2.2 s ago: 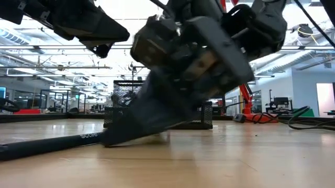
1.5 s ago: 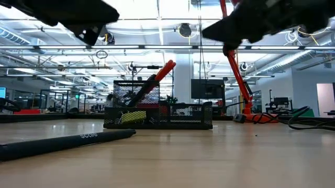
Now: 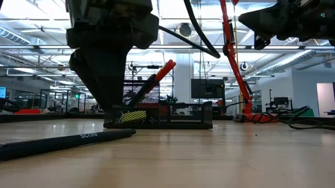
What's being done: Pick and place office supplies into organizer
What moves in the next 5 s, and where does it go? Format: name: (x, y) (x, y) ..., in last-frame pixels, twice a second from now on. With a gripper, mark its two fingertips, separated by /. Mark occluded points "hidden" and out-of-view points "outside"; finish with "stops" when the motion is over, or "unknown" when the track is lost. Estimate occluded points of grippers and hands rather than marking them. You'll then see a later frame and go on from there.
black pen: (62, 143) (62, 143) (60, 142) (57, 141) (65, 136) (73, 131) (117, 112) (141, 43) (147, 36) (146, 71) (146, 86)
robot's left gripper: (114, 107)/(123, 103) (109, 135)/(122, 132) (106, 157)/(119, 164) (100, 151)/(103, 161) (87, 157)/(83, 164) (106, 159)/(105, 160) (164, 104)/(164, 104) outside (156, 15)/(156, 14) (156, 56)/(156, 56) (157, 72)/(157, 72)

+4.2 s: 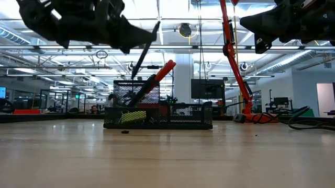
black pen: (146, 50) (146, 85) (145, 87) (144, 90) (143, 93) stops
robot's left gripper: (155, 32)/(155, 31) (157, 68)/(157, 68) (157, 72)/(157, 71) (157, 74)/(156, 72) (145, 20)/(143, 12) (99, 34)/(98, 34) (94, 71)/(93, 71) (102, 74)/(99, 73) (103, 74)/(100, 73) (102, 74)/(100, 73) (98, 75)/(96, 74)
robot's right gripper: (241, 20)/(241, 20) (240, 21)/(240, 21) (241, 24)/(241, 24) (241, 25)/(241, 25) (241, 25)/(241, 25) (241, 30)/(241, 30) (262, 31)/(262, 31) outside outside outside (268, 148)/(268, 148)

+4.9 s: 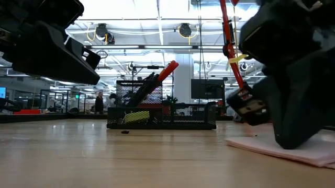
pink sticky note pad: (288, 147) (285, 144) (266, 141) (247, 139) (236, 137) (236, 137) (236, 137) (236, 137) (222, 139) (183, 142) (185, 141)
pink sticky note pad: (332, 164) (331, 157) (315, 154) (299, 150) (289, 148) (289, 148) (289, 148) (288, 148) (291, 155) (275, 166) (276, 165)
robot's left gripper: (100, 74)/(99, 74) (98, 78)/(94, 76) (98, 78)/(94, 77) (96, 83)/(92, 82) (96, 82)/(91, 81) (78, 73)/(72, 71) (80, 71)/(74, 69) (80, 71)/(74, 69) (80, 71)/(74, 69) (80, 70)/(75, 67) (75, 57)/(66, 54)
robot's right gripper: (274, 159)/(274, 159) (318, 131)/(318, 131) (294, 147)/(294, 147) (236, 123)/(236, 123) (244, 82)/(237, 84) (238, 105)/(222, 105) (252, 119)/(243, 118) (265, 139)/(263, 138) (250, 142)/(250, 142) (233, 156)/(233, 156) (227, 97)/(226, 97)

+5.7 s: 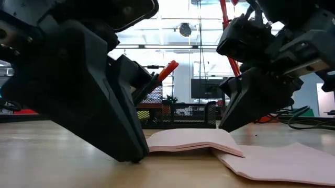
pink sticky note pad: (187, 141) (192, 140) (195, 139) (194, 140) (194, 140) (183, 125) (173, 109) (166, 93) (174, 74) (192, 62) (197, 59)
pink sticky note pad: (277, 163) (277, 163) (277, 163) (277, 163) (277, 163) (273, 164) (268, 165) (264, 166) stops
robot's left gripper: (149, 149)/(143, 151) (153, 156)/(150, 159) (138, 139)/(131, 143) (154, 111)/(137, 126) (179, 114)/(151, 157) (178, 132)/(159, 170) (173, 144)/(171, 146) (166, 69)/(165, 69) (172, 61)/(172, 61) (192, 48)/(192, 48) (196, 45)/(197, 46)
robot's right gripper: (217, 130)/(216, 130) (217, 123)/(217, 123) (212, 121)/(212, 121) (210, 126)/(210, 126) (212, 137)/(212, 137) (210, 147)/(210, 147) (210, 146)/(210, 146) (203, 84)/(202, 85) (220, 53)/(212, 50) (211, 51)/(206, 48) (203, 60)/(203, 60)

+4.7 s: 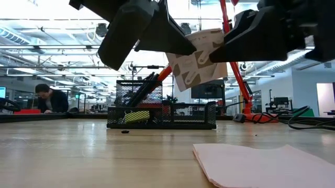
pink sticky note pad: (197, 59) (196, 59) (193, 58) (189, 69) (187, 89) (188, 95) (189, 101) (193, 109) (197, 115) (196, 116) (195, 117)
robot's left gripper: (195, 45)/(195, 45) (195, 45)/(196, 46) outside/(148, 4) outside outside outside outside outside outside outside outside
robot's right gripper: (208, 59)/(205, 56) (200, 59)/(200, 59) (197, 56)/(197, 56) (194, 61)/(194, 61) (186, 85)/(186, 85) (188, 87)/(188, 87) (190, 92)/(190, 92) (191, 110)/(191, 110) (191, 123)/(191, 122) (192, 122)/(189, 114) (192, 94)/(191, 90)

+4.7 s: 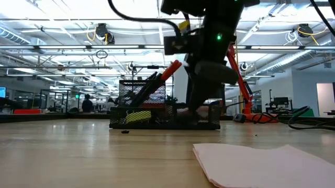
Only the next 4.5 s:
pink sticky note pad: (195, 115) (195, 118) stops
robot's right gripper: (190, 111)/(188, 104) (185, 90)/(185, 89) (195, 118)/(195, 118) (192, 119)/(192, 119) (188, 130)/(188, 130) (184, 127)/(184, 127) (182, 121)/(182, 121) (197, 63)/(197, 63) (200, 98)/(200, 98) (195, 106)/(195, 106)

